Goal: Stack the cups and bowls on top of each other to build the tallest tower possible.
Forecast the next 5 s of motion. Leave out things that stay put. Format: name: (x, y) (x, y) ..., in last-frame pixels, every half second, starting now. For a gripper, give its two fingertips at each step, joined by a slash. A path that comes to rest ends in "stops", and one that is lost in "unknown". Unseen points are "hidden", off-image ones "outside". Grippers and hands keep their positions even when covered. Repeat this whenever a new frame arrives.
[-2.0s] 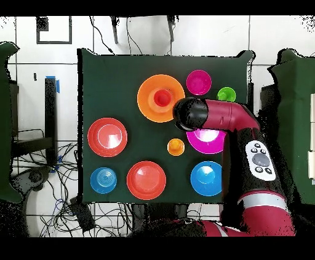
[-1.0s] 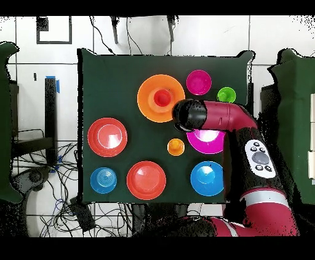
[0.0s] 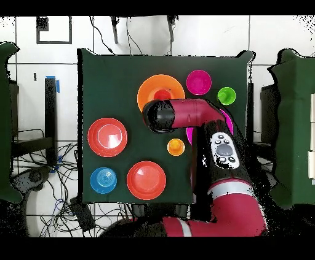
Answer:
gripper: (159, 113)/(168, 114) (144, 114)/(154, 114) (136, 115)/(146, 115) (133, 116)/(143, 116) (132, 116)/(141, 116) (131, 116)/(141, 116) (131, 116)/(140, 116) (124, 118)/(134, 117) (117, 122)/(126, 122) (120, 126)/(129, 125) (122, 126)/(131, 126)

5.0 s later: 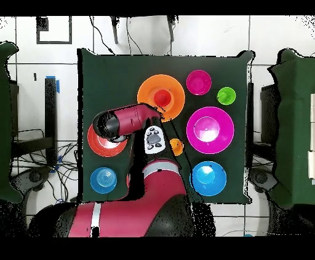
red bowl: (107, 137) (107, 137) (107, 137) (108, 136) (109, 132) (108, 130) (108, 130) (110, 122) (113, 111) (115, 106) (116, 105)
gripper: (122, 126)/(131, 126) (122, 126)/(130, 126) (120, 127)/(129, 126) (122, 125)/(131, 124) (124, 126)/(131, 125) (126, 124)/(126, 124) (126, 124)/(126, 124) (126, 119)/(126, 119) (128, 111)/(128, 111) (130, 107)/(130, 107) (131, 107)/(131, 107)

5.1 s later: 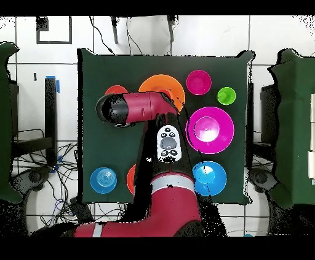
red bowl: (116, 105) (116, 107) (117, 107) (119, 105) (121, 102) (120, 101) (121, 100) (123, 97) (125, 96) (122, 98) (120, 96)
gripper: (131, 107)/(131, 107) (130, 108)/(130, 108) (130, 109)/(130, 109) (132, 106)/(132, 106) (134, 104)/(134, 104) (134, 103)/(134, 103) (134, 103)/(134, 103) (138, 101)/(138, 101) (142, 100)/(142, 100) (138, 102)/(138, 102) (137, 100)/(137, 100)

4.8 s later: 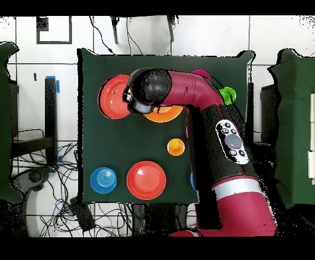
red bowl: (120, 97) (121, 94) (122, 94) (124, 94) (131, 91) (136, 89) (138, 88) (141, 86) (142, 86) (144, 88) (147, 87)
gripper: (137, 101)/(137, 101) (138, 99)/(138, 99) (140, 98)/(140, 98) (142, 100)/(142, 100) (149, 96)/(149, 96) (156, 94)/(156, 94) (157, 92)/(157, 92) (160, 90)/(160, 90) (164, 91)/(164, 91) (163, 91)/(163, 91) (167, 90)/(167, 90)

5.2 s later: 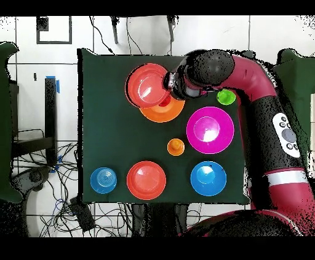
red bowl: (148, 85) (151, 88) (154, 92) (153, 93) (153, 93) (155, 89) (158, 86) (159, 85) (155, 84) (153, 82) (156, 81)
gripper: (168, 89)/(168, 89) (171, 91)/(171, 91) (174, 95)/(174, 95) (173, 96)/(173, 96) (173, 95)/(173, 95) (175, 92)/(175, 92) (180, 89)/(180, 89) (181, 88)/(181, 88) (176, 86)/(176, 86) (175, 83)/(175, 83) (178, 82)/(178, 82)

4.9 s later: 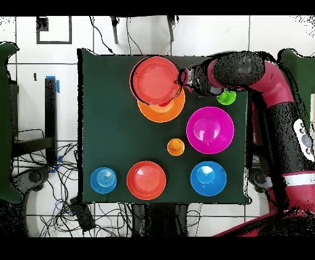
red bowl: (156, 80) (159, 82) (158, 87) (157, 90) stops
gripper: (177, 82)/(177, 82) (181, 83)/(181, 83) (178, 88)/(178, 88) (177, 91)/(177, 91) stops

